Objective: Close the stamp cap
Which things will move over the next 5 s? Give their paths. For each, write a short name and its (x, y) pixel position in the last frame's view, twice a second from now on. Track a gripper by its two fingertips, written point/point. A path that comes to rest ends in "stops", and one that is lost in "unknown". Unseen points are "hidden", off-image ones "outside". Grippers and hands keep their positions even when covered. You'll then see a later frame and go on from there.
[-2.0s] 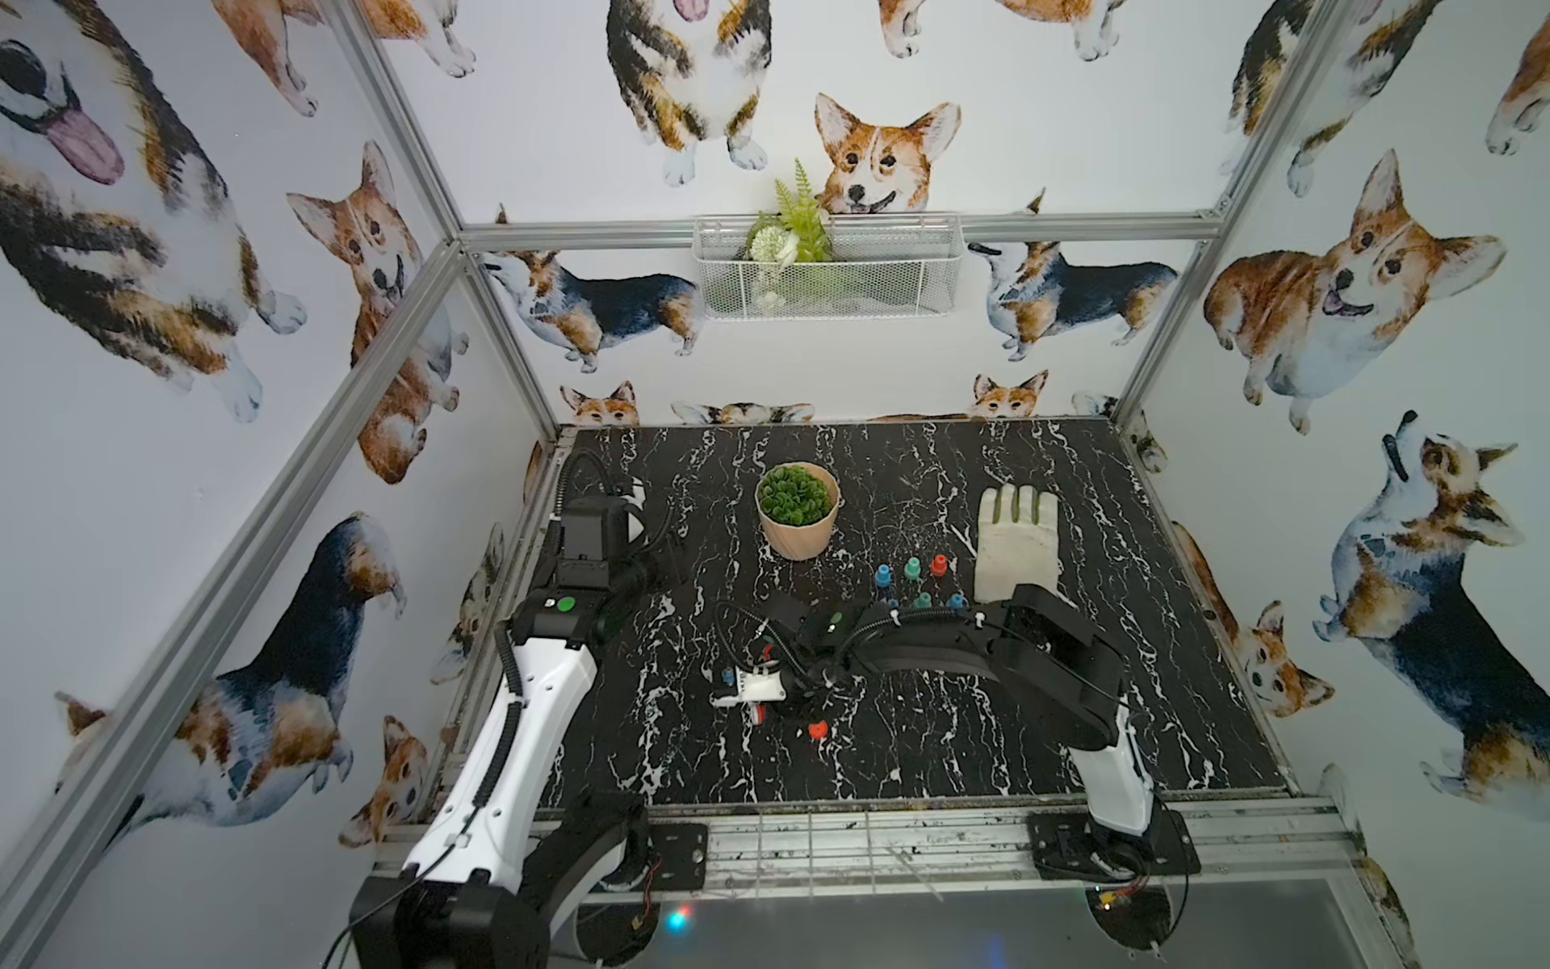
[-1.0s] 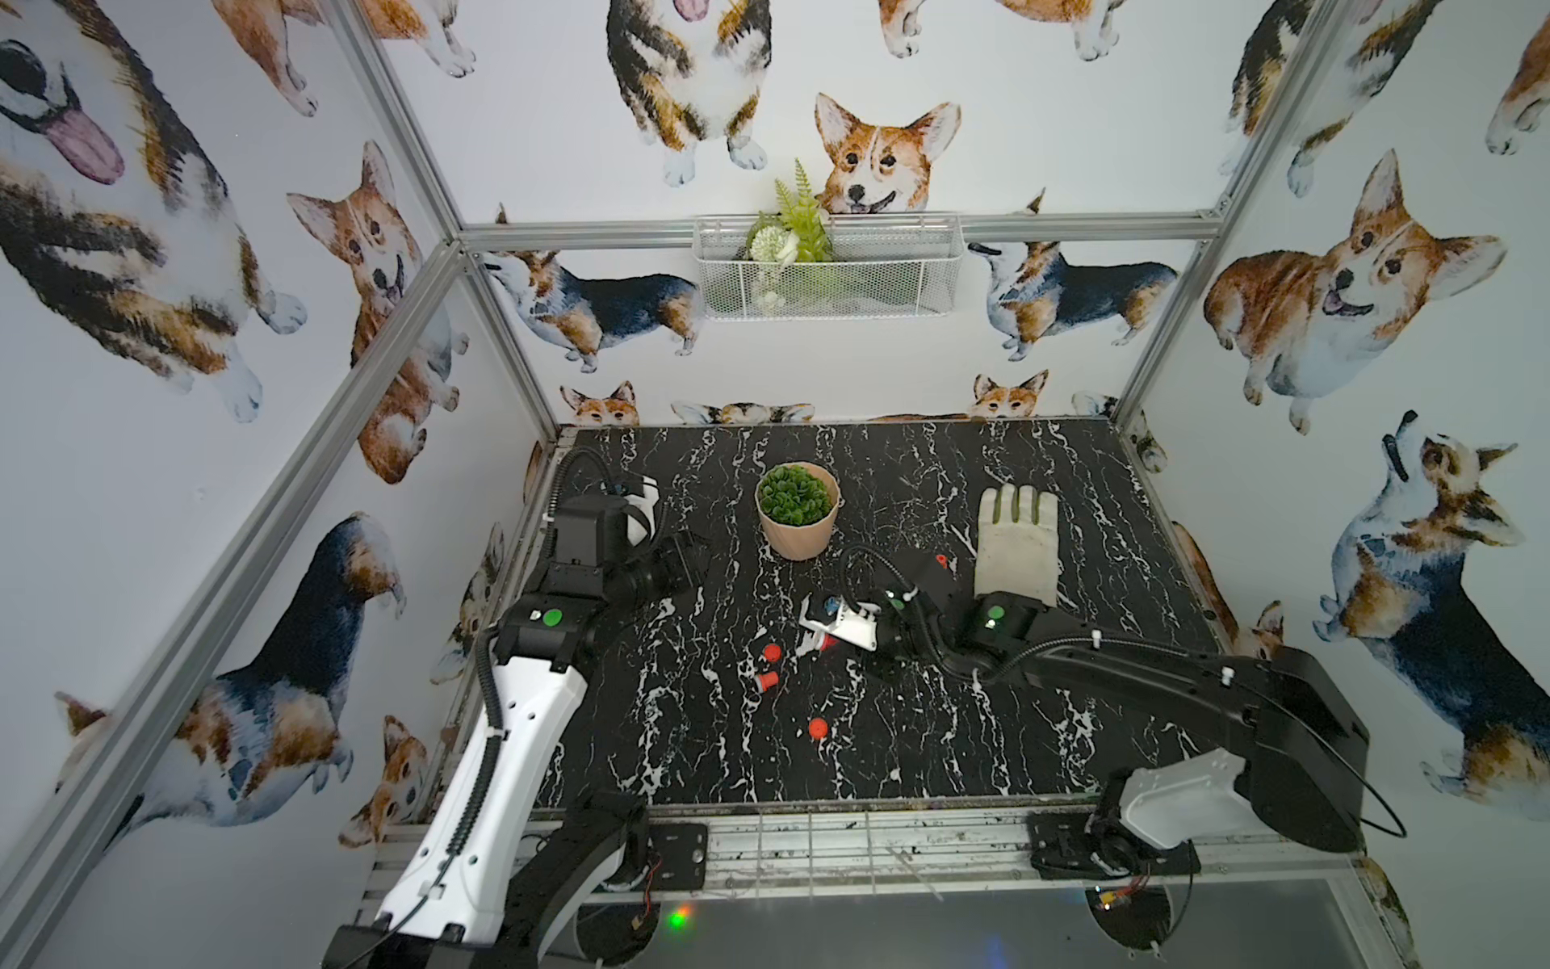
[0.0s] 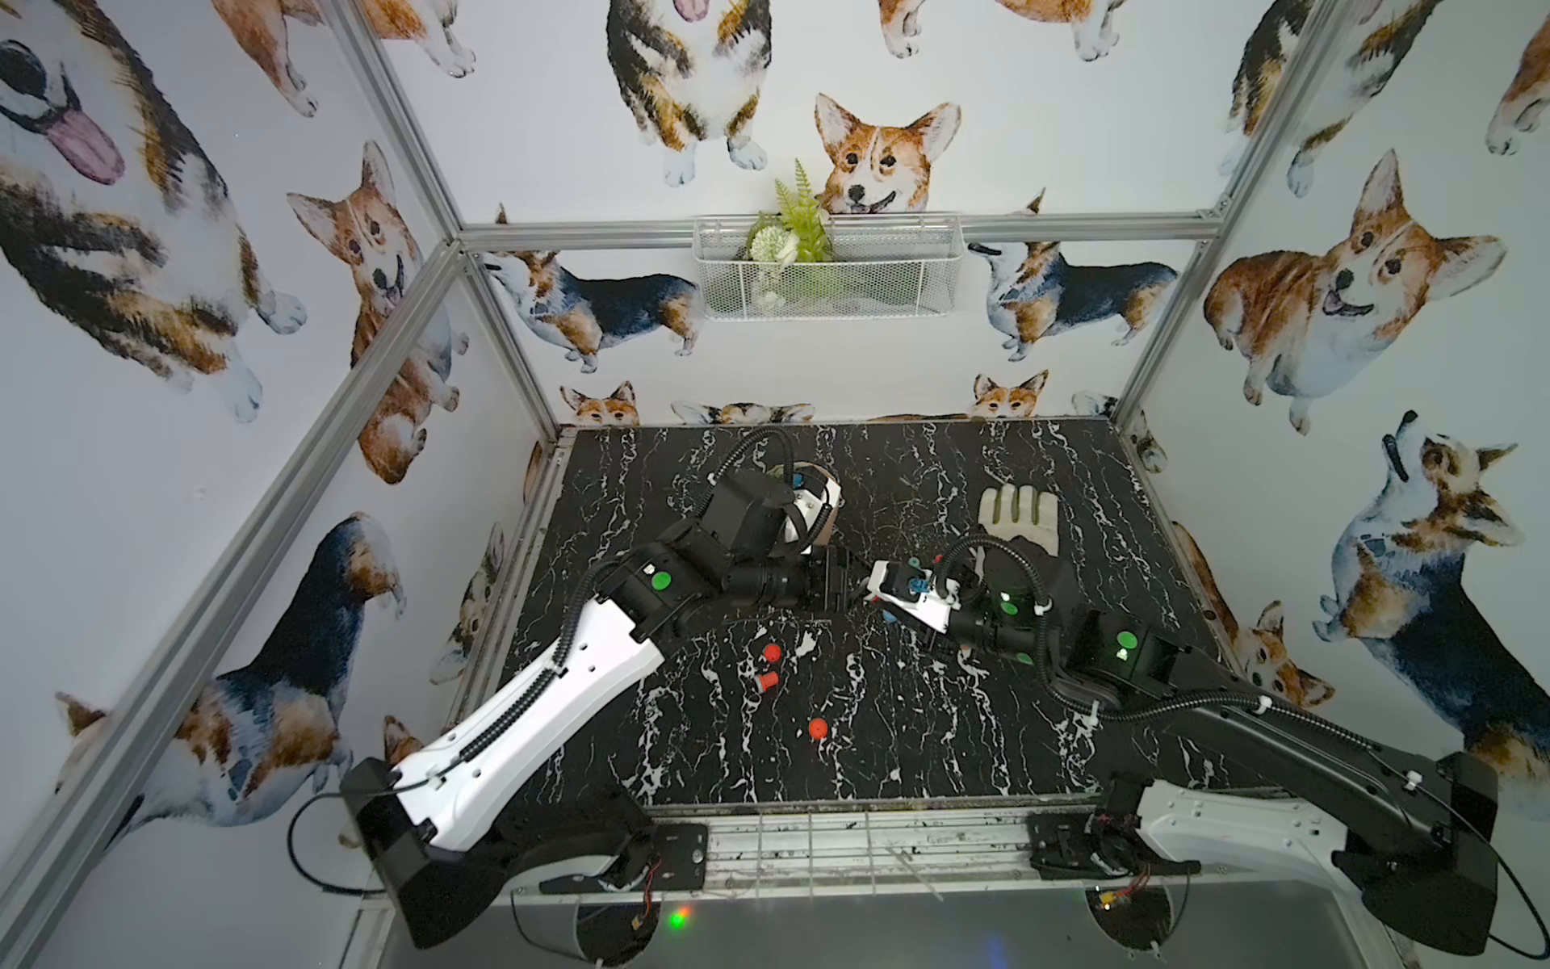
small red stamp: (877, 596) hidden hidden (908, 574) (935, 560) (937, 560) (924, 558) (881, 570) (848, 613) hidden hidden
left gripper: (889, 562)/(886, 610) (901, 567)/(899, 610) (901, 581)/(901, 598) (908, 567)/(908, 581) (930, 547)/(928, 562) (930, 547)/(928, 564) (908, 539)/(904, 554) (818, 508)/(810, 531) (731, 528)/(731, 566) (704, 549)/(704, 587) (691, 557)/(691, 596)
right gripper: (874, 603)/(879, 589) (884, 601)/(889, 586) (881, 606)/(889, 581) (906, 596)/(918, 557) (923, 581)/(932, 540) (925, 574)/(935, 545) (919, 570)/(927, 548) (879, 582)/(885, 563) (844, 633)/(849, 617) (828, 688)/(833, 673) (815, 719)/(824, 707)

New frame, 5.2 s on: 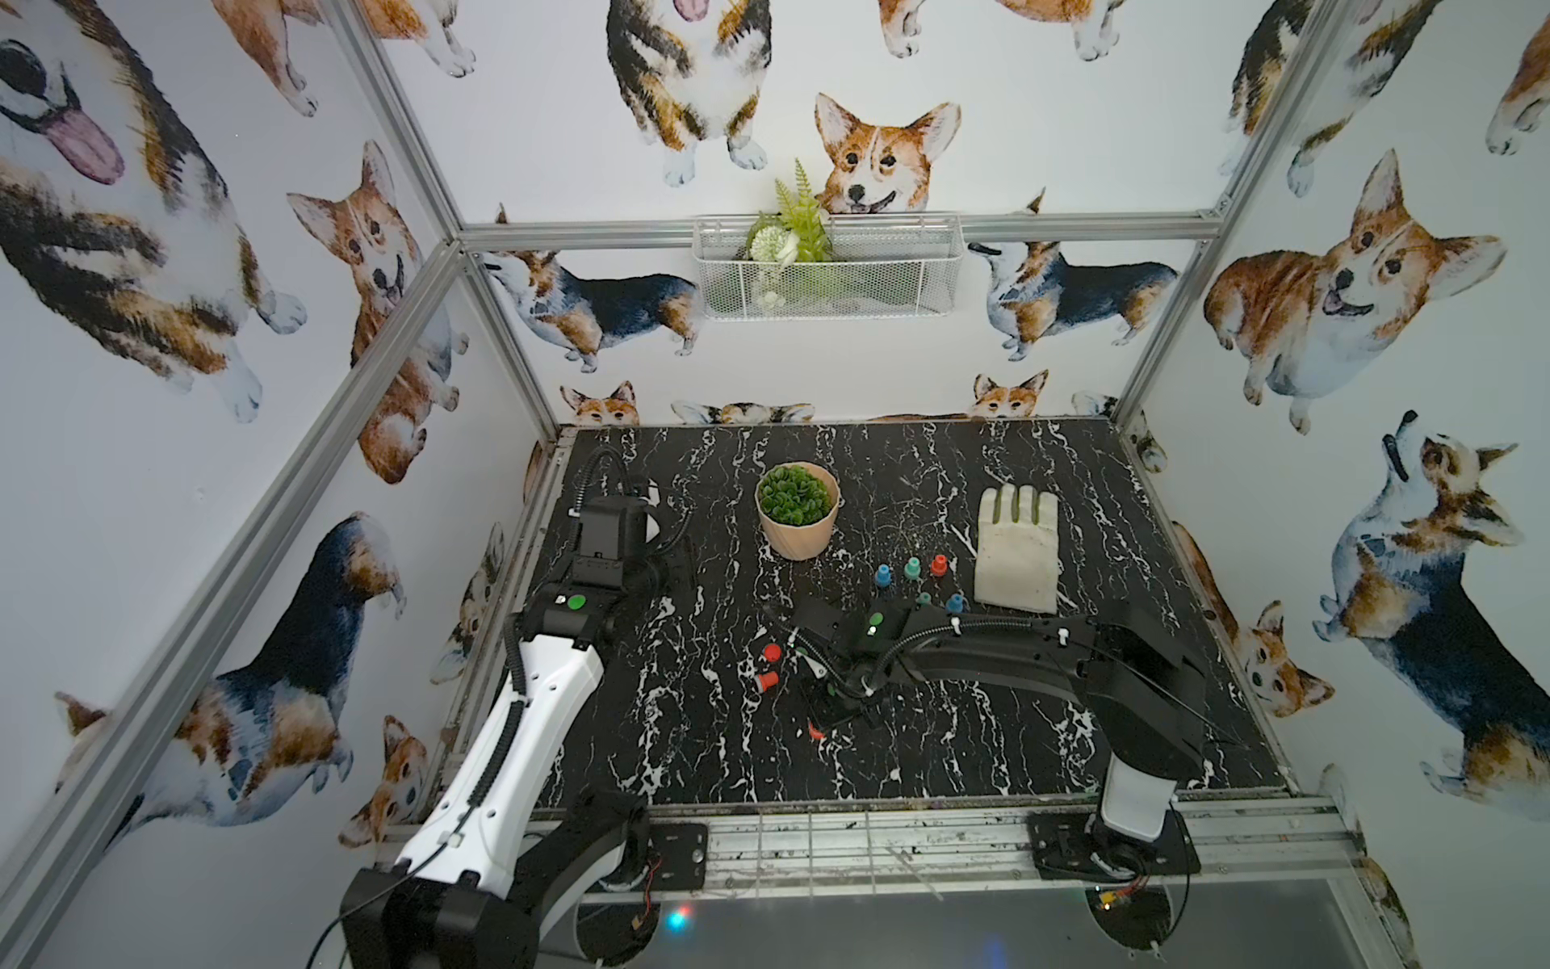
red stamp cap: (819, 729) (819, 729) hidden hidden hidden hidden hidden (924, 663) (935, 646) (932, 644) hidden
right gripper: (811, 724)/(823, 715) (811, 727)/(826, 719) (811, 724)/(826, 717) (808, 732)/(822, 725) (804, 739)/(818, 732) (813, 734)/(828, 727) (865, 698)/(881, 692) (916, 657)/(933, 654) (926, 639)/(943, 636) stops

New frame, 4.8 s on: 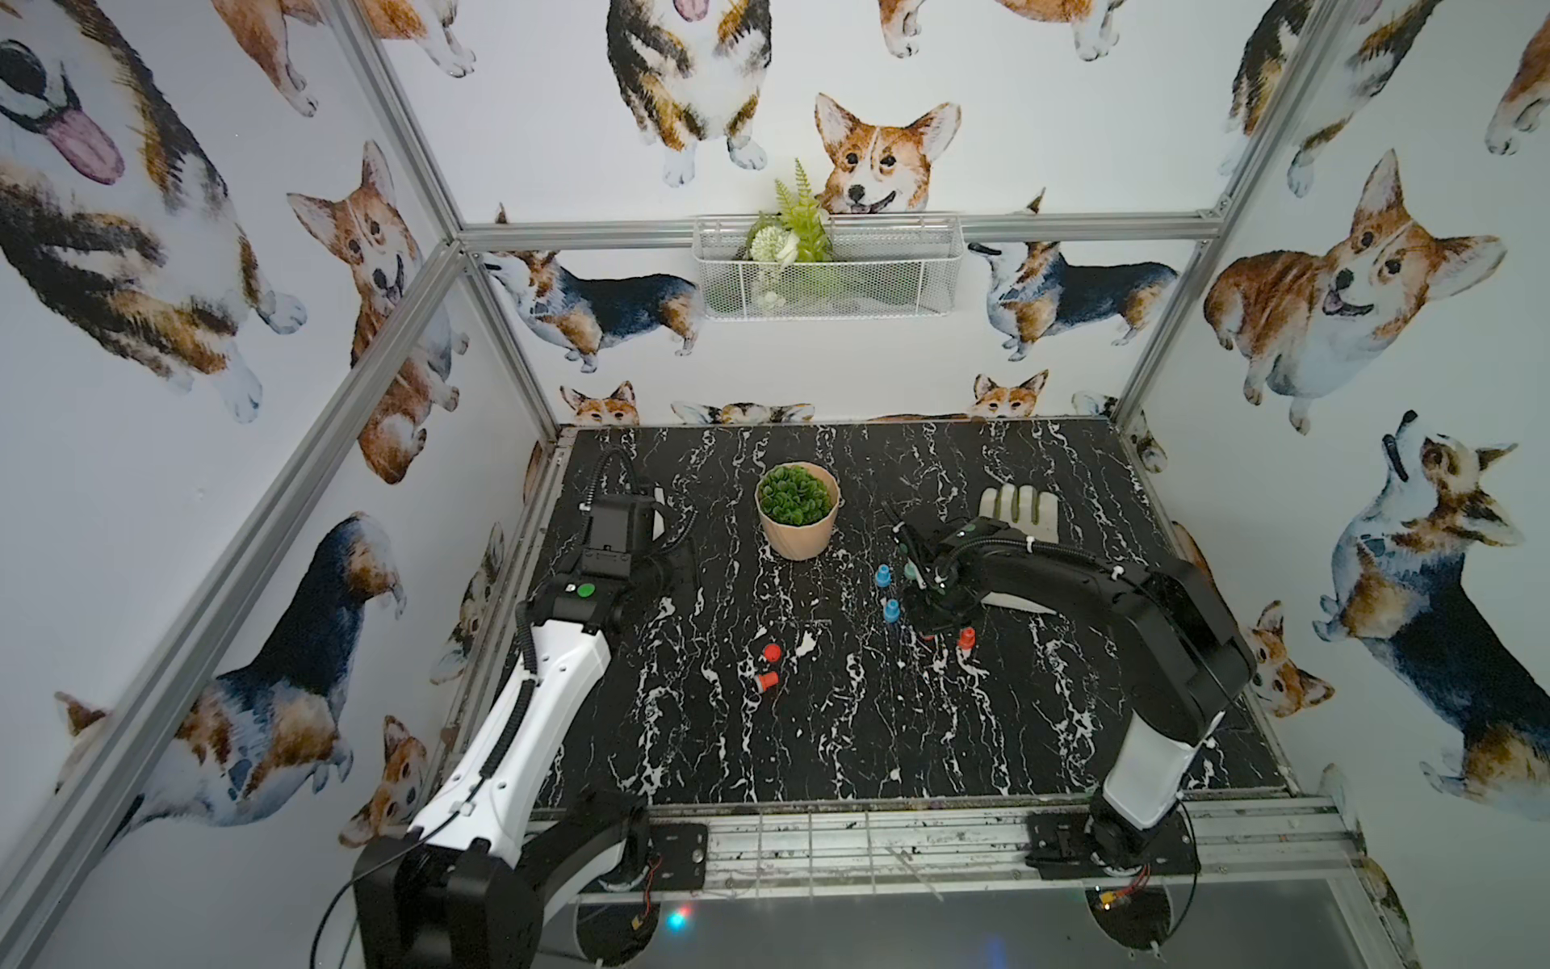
small red stamp: (765, 681) (765, 681) (765, 681) (765, 681) (765, 681) (765, 681) (765, 681) (765, 681) (768, 684) (788, 665) (820, 640)
left gripper: (695, 557)/(695, 596) (695, 557)/(695, 596) (695, 557)/(695, 596) (695, 557)/(695, 596) (693, 557)/(693, 596) (683, 557)/(683, 596) (666, 558)/(666, 597) (649, 560)/(649, 598) (656, 560)/(656, 598) (687, 545)/(689, 585) (751, 543)/(752, 584)
right gripper: (923, 640)/(942, 637) (919, 636)/(946, 633) (920, 630)/(949, 627) (922, 624)/(951, 621) (903, 629)/(931, 622) (841, 655)/(855, 635) (786, 678)/(782, 653) (770, 690)/(763, 669) (773, 692)/(767, 674) (791, 672)/(788, 656) (822, 648)/(821, 631)

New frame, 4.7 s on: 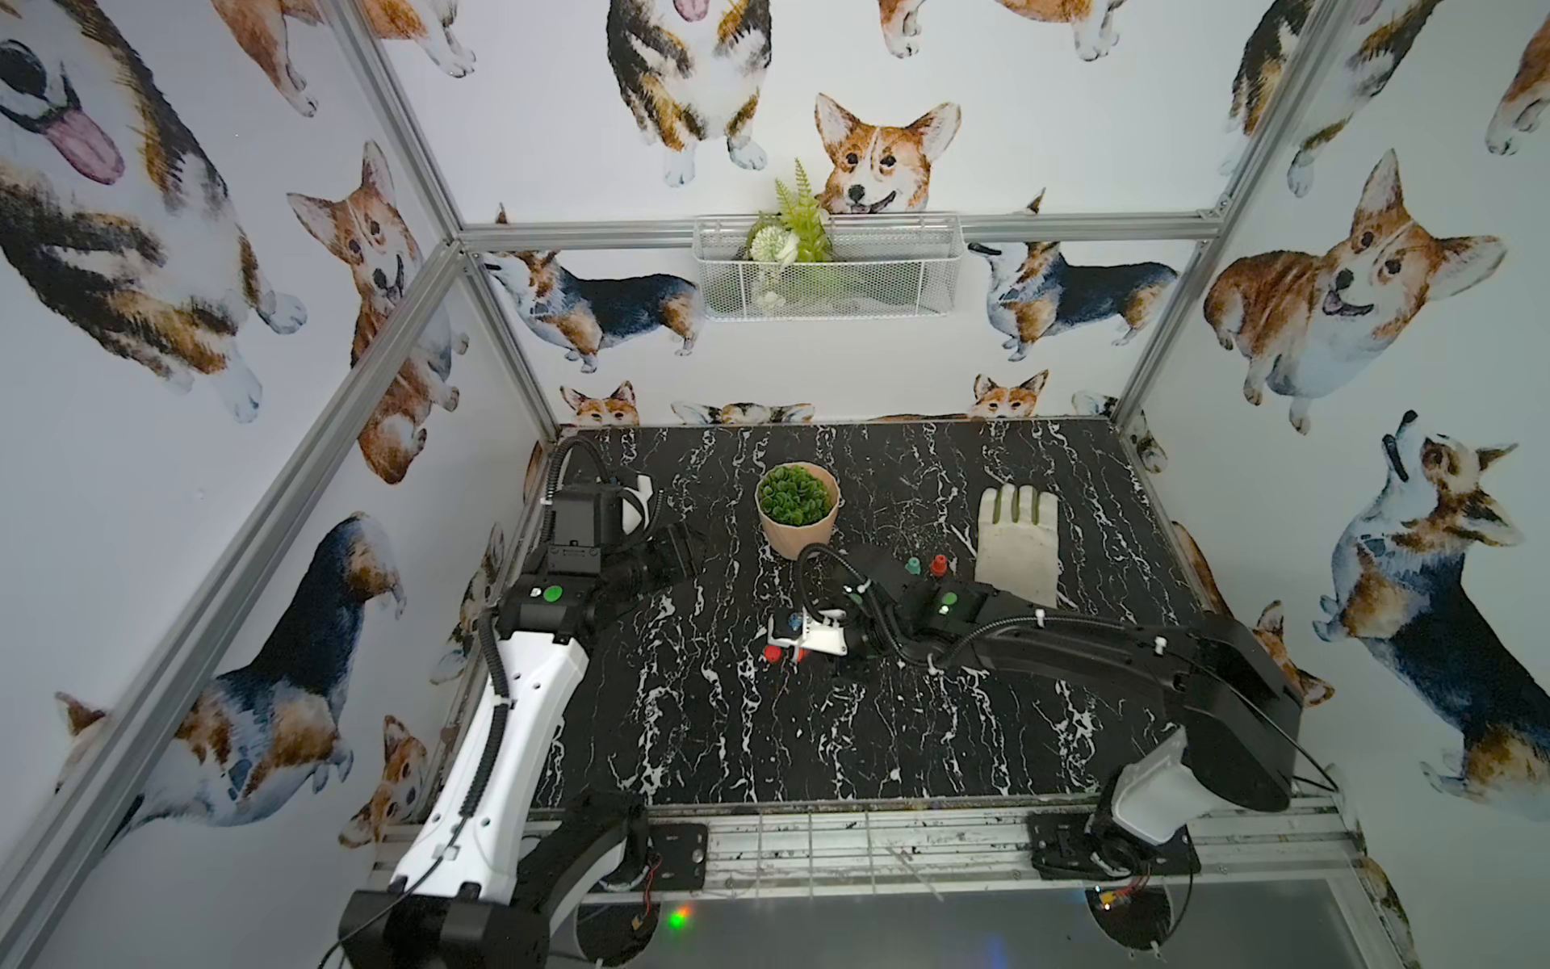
small red stamp: (799, 652) (835, 633) (870, 614) (894, 603) hidden hidden hidden (901, 564) (918, 560) (930, 564) (937, 567)
left gripper: (705, 535)/(707, 577) (781, 547)/(782, 590) (858, 560)/(856, 603) (907, 567)/(904, 610) (910, 577)/(910, 601) (909, 581)/(909, 598) (904, 581)/(904, 598) (901, 562)/(901, 577) (917, 551)/(915, 568) (927, 555)/(924, 572) (932, 557)/(930, 574)
right gripper: (802, 659)/(799, 642) (835, 640)/(836, 624) (869, 622)/(872, 607) (892, 610)/(897, 596) (894, 610)/(901, 586) (894, 612)/(903, 578) (890, 613)/(899, 575) (900, 605)/(912, 559) (912, 595)/(921, 543) (917, 589)/(927, 544) (921, 585)/(931, 546)

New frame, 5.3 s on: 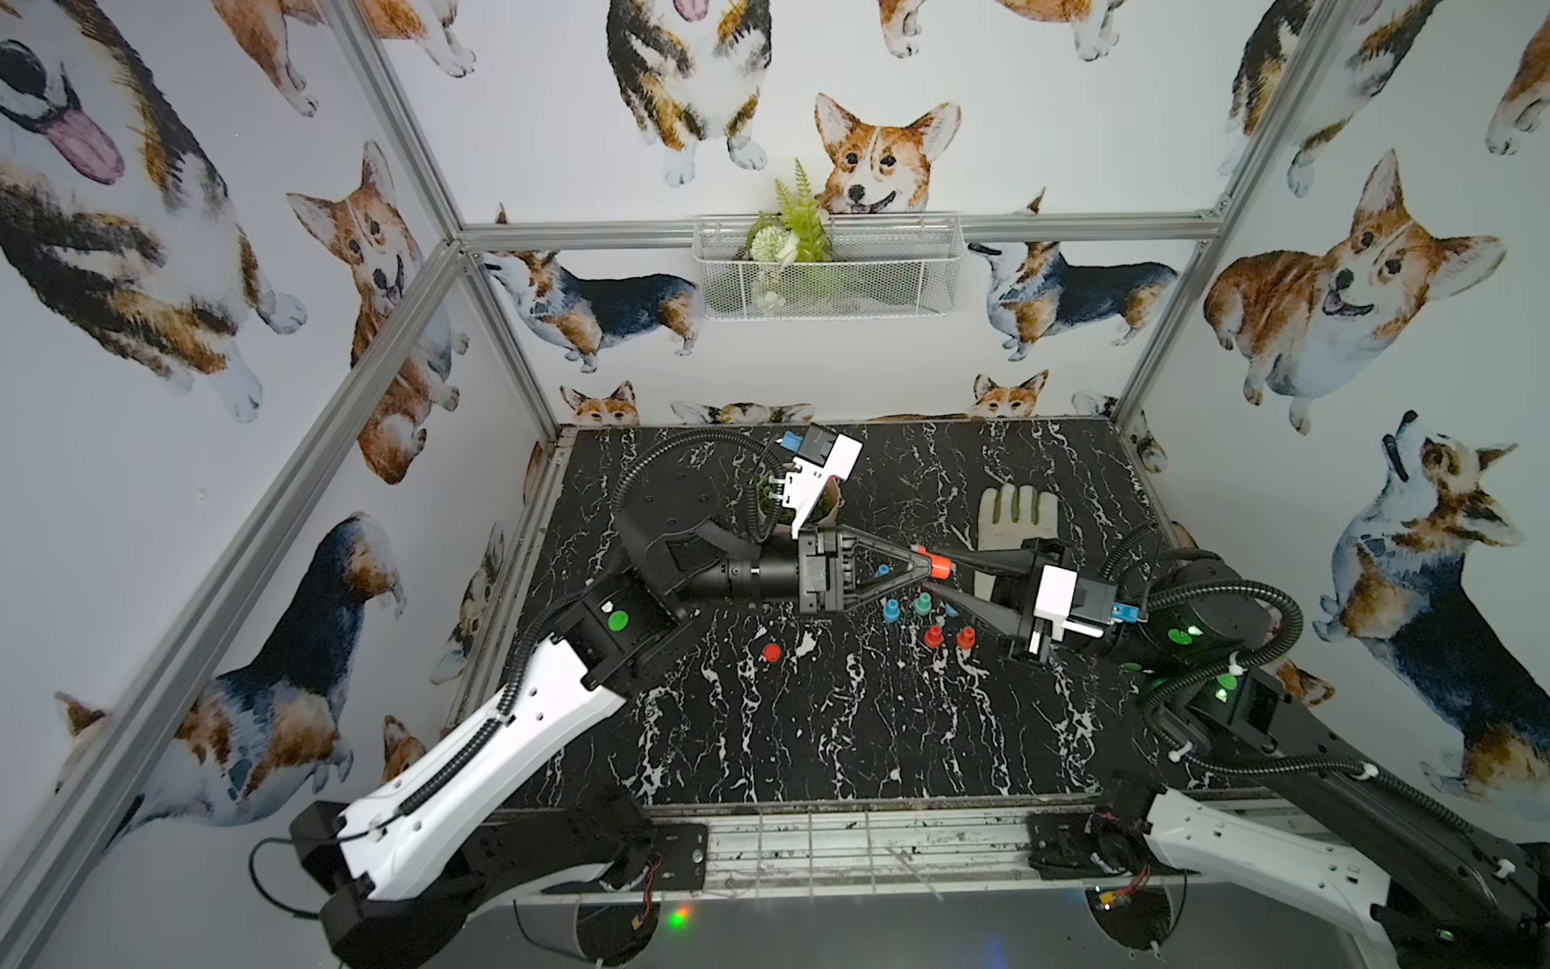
small red stamp: (937, 567) (937, 567) (921, 559) (903, 551) (874, 544) (821, 564) hidden hidden hidden hidden hidden
left gripper: (932, 557)/(930, 574) (932, 557)/(930, 574) (889, 536)/(886, 554) (842, 514)/(839, 533) (780, 503)/(779, 528) (707, 524)/(709, 562) (680, 546)/(680, 582) (666, 556)/(666, 591) stops
right gripper: (923, 584)/(932, 547) (928, 581)/(935, 552) (913, 574)/(920, 547) (897, 566)/(904, 542) (871, 557)/(878, 537) (822, 574)/(826, 557) (785, 620)/(791, 605) (769, 643)/(781, 633) (765, 649)/(780, 642) stops

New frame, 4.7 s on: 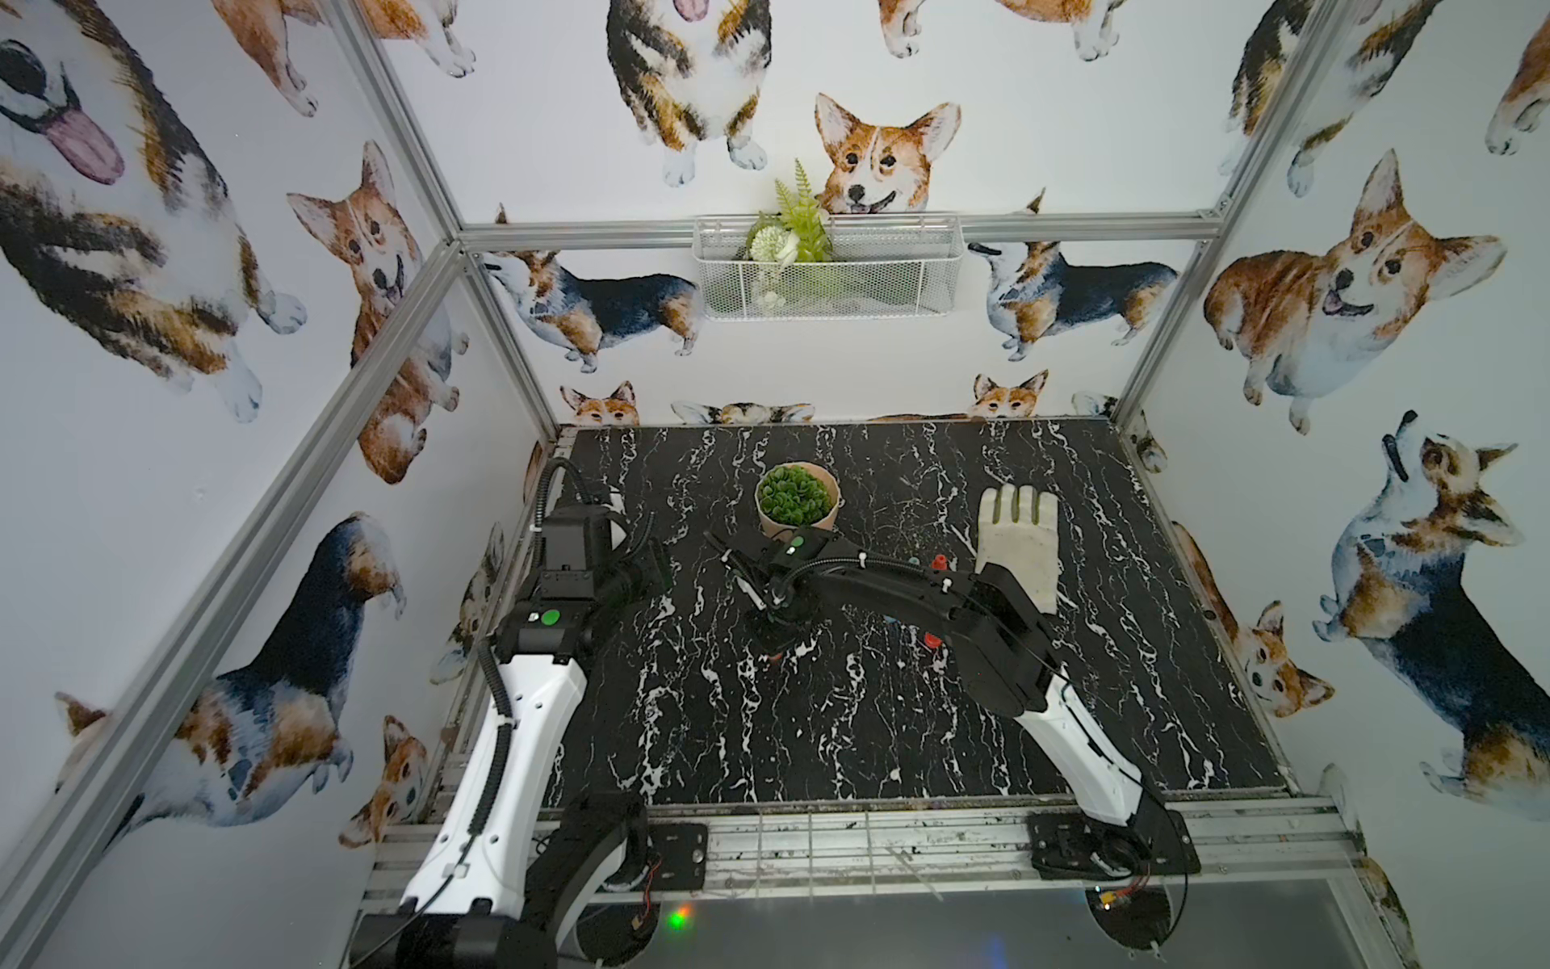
right gripper: (765, 652)/(780, 644) (762, 655)/(776, 648) (762, 657)/(777, 650) (786, 647)/(801, 641) (866, 638)/(883, 635) (894, 635)/(911, 631) (891, 635)/(908, 630) (889, 633)/(912, 628) (887, 628)/(915, 624) (921, 608)/(947, 599) (993, 597)/(1001, 571)

